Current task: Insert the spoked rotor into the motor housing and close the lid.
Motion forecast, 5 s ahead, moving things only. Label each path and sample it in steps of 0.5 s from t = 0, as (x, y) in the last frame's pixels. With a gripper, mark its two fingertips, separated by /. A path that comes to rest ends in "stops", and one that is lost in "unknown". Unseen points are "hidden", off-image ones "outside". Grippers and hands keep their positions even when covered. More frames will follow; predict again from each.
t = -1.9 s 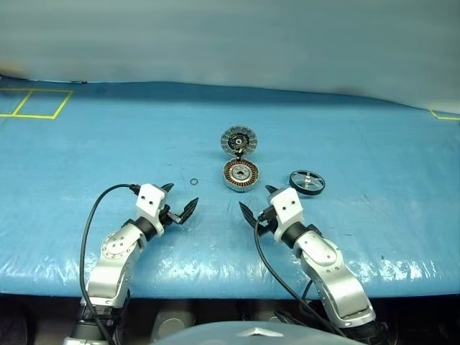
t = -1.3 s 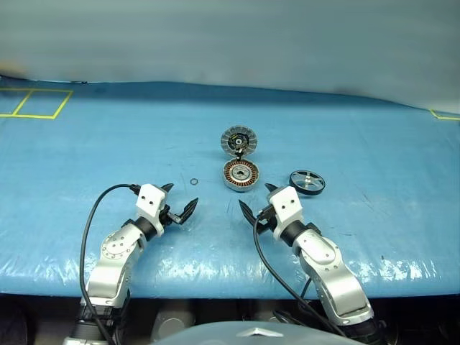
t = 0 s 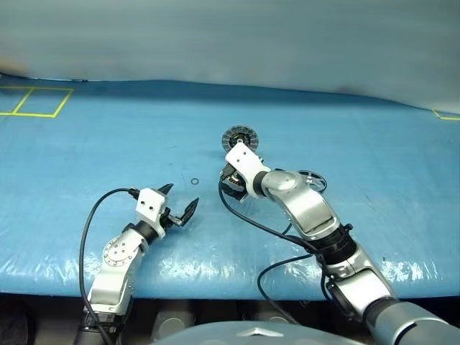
motor housing with copper coils: (241, 175) (241, 175) (241, 175) (238, 180) (230, 193) (224, 201) (224, 200) (225, 199) stops
round silver motor lid: (239, 141) (239, 141) (239, 141) (234, 145) (230, 157) (229, 165) stops
left gripper: (173, 184)/(199, 198) (180, 189)/(204, 205) (181, 190)/(206, 206) (181, 190)/(205, 206) (178, 190)/(202, 206) (174, 190)/(199, 206) (173, 190)/(198, 205) (170, 187)/(195, 201) (169, 179)/(193, 191) (183, 170)/(203, 185) (192, 173)/(202, 182)
right gripper: (219, 183)/(247, 160) (220, 190)/(248, 164) (222, 189)/(249, 165) (224, 188)/(249, 169) (216, 200)/(242, 182) (208, 209)/(236, 191) (202, 203)/(234, 184) (209, 206)/(238, 184) (225, 213)/(248, 191) (230, 215)/(252, 194) (229, 215)/(252, 195)

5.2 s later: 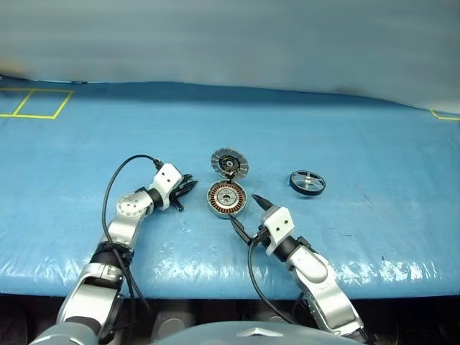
small dark ring washer: (193, 180) (205, 182) (223, 186) (232, 193) (232, 194) (230, 195) (229, 197) stops
left gripper: (193, 176)/(198, 181) (204, 178)/(209, 185) (221, 182)/(226, 190) (231, 189)/(235, 197) (228, 190)/(232, 197) (217, 195)/(220, 200) (206, 201)/(208, 203) (201, 210)/(203, 212) (205, 212)/(207, 214) stops
right gripper: (229, 215)/(252, 195) (229, 218)/(252, 198) (230, 221)/(252, 201) (229, 220)/(251, 200) (230, 215)/(249, 199) (233, 206)/(243, 197) (236, 197)/(238, 195) (227, 196)/(229, 194) (225, 197)/(227, 195) (223, 198)/(225, 196) (224, 192)/(226, 189)

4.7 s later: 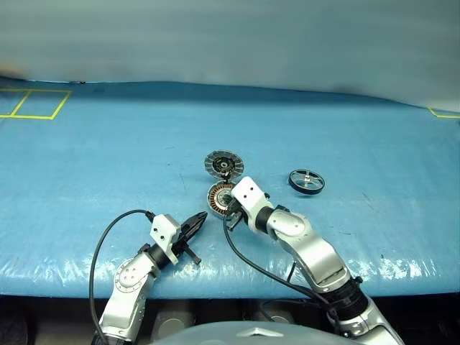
spoked rotor with black rim: (308, 183) (308, 183) (308, 183) (308, 183) (308, 183) (308, 183) (300, 174) (266, 178) (226, 194) (232, 194) (236, 194)
right gripper: (223, 199)/(225, 197) (225, 187)/(227, 184) (269, 185)/(276, 178) (296, 185)/(306, 175) (298, 187)/(307, 179) (299, 188)/(303, 185) (295, 180)/(298, 176) (264, 185)/(267, 179) (224, 200)/(227, 191) (229, 199)/(232, 192) (232, 198)/(235, 191)

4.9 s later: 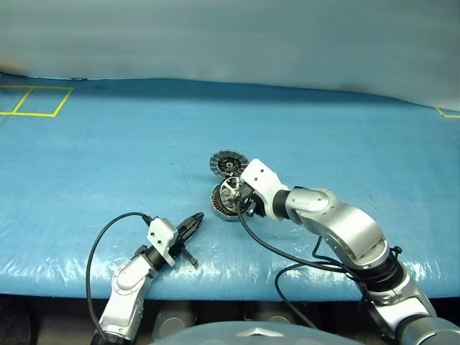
round silver motor lid: (229, 165) (229, 165) (228, 165) (227, 165) (226, 165) (226, 166) (225, 166) (225, 167) (226, 167) (229, 167) (227, 183)
spoked rotor with black rim: (236, 194) (233, 196) (229, 198) (228, 198) (228, 199) (228, 199) (227, 199) (224, 201) (225, 201) (226, 201) hidden
right gripper: (233, 198)/(236, 191) (230, 198)/(233, 191) (227, 198)/(231, 191) (225, 195)/(229, 189) (224, 195)/(229, 188) (227, 194)/(231, 188) (230, 193)/(233, 189) (234, 192)/(237, 188) (255, 173)/(257, 171) (236, 148)/(238, 146) (222, 170)/(223, 168)

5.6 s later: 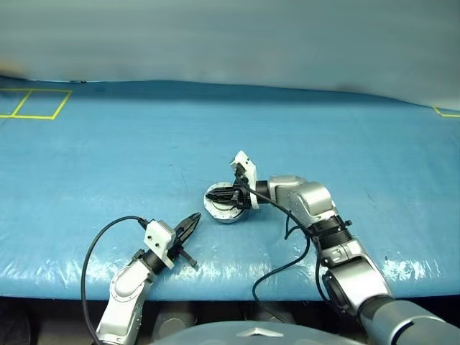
right gripper: (206, 196)/(206, 194) (205, 196)/(206, 193) (205, 197)/(207, 195) (207, 201)/(209, 199) (210, 201)/(216, 195) (214, 199)/(226, 188) (216, 198)/(232, 183) stops

